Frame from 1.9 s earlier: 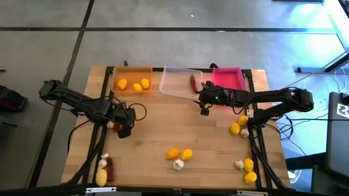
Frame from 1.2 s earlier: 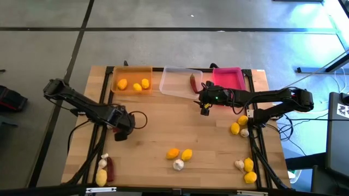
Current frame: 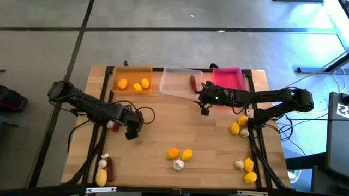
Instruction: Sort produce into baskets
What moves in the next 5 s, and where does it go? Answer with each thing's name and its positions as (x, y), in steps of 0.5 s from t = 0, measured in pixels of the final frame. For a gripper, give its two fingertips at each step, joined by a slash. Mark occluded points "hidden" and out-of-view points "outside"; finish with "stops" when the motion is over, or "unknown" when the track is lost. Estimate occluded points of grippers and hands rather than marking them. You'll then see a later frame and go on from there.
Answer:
robot's left gripper: (134, 121)/(135, 127) (138, 113)/(140, 120) (134, 87)/(139, 93) (128, 76)/(134, 80) (124, 77)/(130, 80) (124, 79)/(131, 82) (128, 77)/(136, 81) (139, 81)/(146, 86) (148, 96)/(154, 103) (144, 114)/(148, 122) (126, 118)/(134, 122)
robot's right gripper: (194, 101)/(196, 93) (194, 101)/(196, 93) (194, 100)/(196, 93) (194, 100)/(196, 93) (194, 100)/(196, 93) (194, 100)/(196, 93) (194, 100)/(196, 93) (194, 101)/(196, 93) (193, 104)/(194, 97) (194, 107)/(194, 100) (193, 110)/(194, 102)

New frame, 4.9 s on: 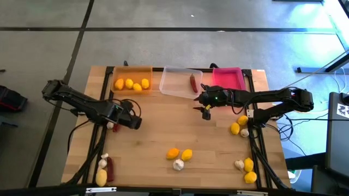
red chili pepper: (117, 122) (117, 122) (117, 122) (121, 122) (137, 119) (154, 117) (171, 114) (174, 116) (176, 116) (176, 115) (180, 112)
robot's left gripper: (127, 116)/(136, 119) (118, 121)/(127, 125) (114, 120)/(123, 124) (120, 123)/(124, 125) (133, 117)/(136, 120) (157, 116)/(158, 120) (171, 115)/(173, 119) (175, 117)/(177, 121) (176, 116)/(177, 121) stops
robot's right gripper: (193, 108)/(194, 101) (193, 110)/(194, 103) (194, 110)/(194, 103) (194, 111)/(194, 103) (194, 111)/(194, 104) (191, 112)/(191, 104) (187, 119)/(184, 110) (180, 120)/(178, 111) (179, 117)/(178, 109) (176, 116)/(175, 108) (175, 114)/(175, 111)

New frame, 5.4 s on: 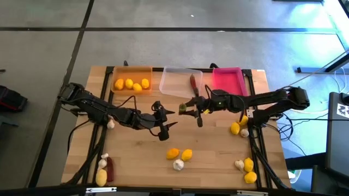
red chili pepper: (183, 109) hidden hidden hidden hidden (221, 84) stops
robot's left gripper: (175, 113)/(177, 122) (168, 114)/(170, 122) (168, 113)/(170, 121) (168, 113)/(170, 121) (168, 113)/(170, 121) (167, 111)/(169, 120) (162, 113)/(164, 121) (148, 121)/(150, 129) (124, 116)/(130, 122) (117, 114)/(123, 119) (111, 113)/(118, 118)
robot's right gripper: (181, 110)/(181, 106) (207, 89)/(208, 85) (219, 82)/(222, 80) (221, 85)/(224, 83) (219, 84)/(226, 79) (216, 82)/(222, 77) (201, 97)/(203, 89) (200, 109)/(201, 100) stops

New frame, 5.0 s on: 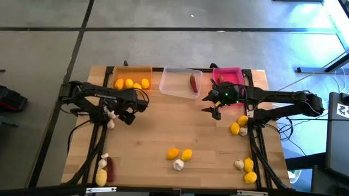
robot's left gripper: (111, 113)/(118, 118) (110, 112)/(117, 117) (109, 113)/(115, 118) (109, 113)/(114, 118) (111, 114)/(114, 118) (110, 115)/(112, 117) (119, 115)/(120, 115) (119, 113)/(121, 117) (115, 112)/(120, 117) (112, 116)/(116, 120) (115, 116)/(116, 117)

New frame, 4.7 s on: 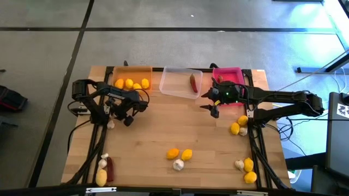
robot's left gripper: (113, 116)/(115, 118) (119, 116)/(120, 117) (128, 110)/(129, 111) (122, 107)/(129, 111) (120, 108)/(128, 114) (144, 103)/(150, 110) (154, 100)/(160, 107) stops
robot's right gripper: (200, 106)/(201, 97) (202, 108)/(203, 99) (203, 108)/(204, 99) (205, 109)/(206, 100) (207, 106)/(209, 97) (203, 101)/(206, 92) (192, 88)/(196, 80) (189, 82)/(194, 76) (190, 85)/(195, 79) (191, 86)/(194, 82) (191, 79)/(192, 77)

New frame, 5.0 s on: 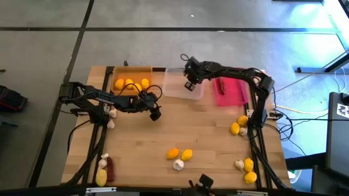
red chili pepper: hidden (213, 76) (224, 80) (227, 82) stops
robot's left gripper: (157, 99)/(161, 107) (156, 99)/(161, 106) (156, 99)/(161, 106) (158, 101)/(163, 108) (158, 102)/(163, 109) (161, 103)/(165, 110) (162, 109)/(165, 118) (135, 111)/(142, 118) (121, 107)/(129, 113) (117, 105)/(124, 111) (114, 108)/(121, 114)
robot's right gripper: (191, 79)/(192, 77) (215, 79)/(217, 77) (225, 80)/(228, 79) (227, 82)/(229, 81) (224, 83)/(229, 81) (221, 79)/(226, 77) (213, 77)/(217, 75) (210, 76)/(213, 73) stops

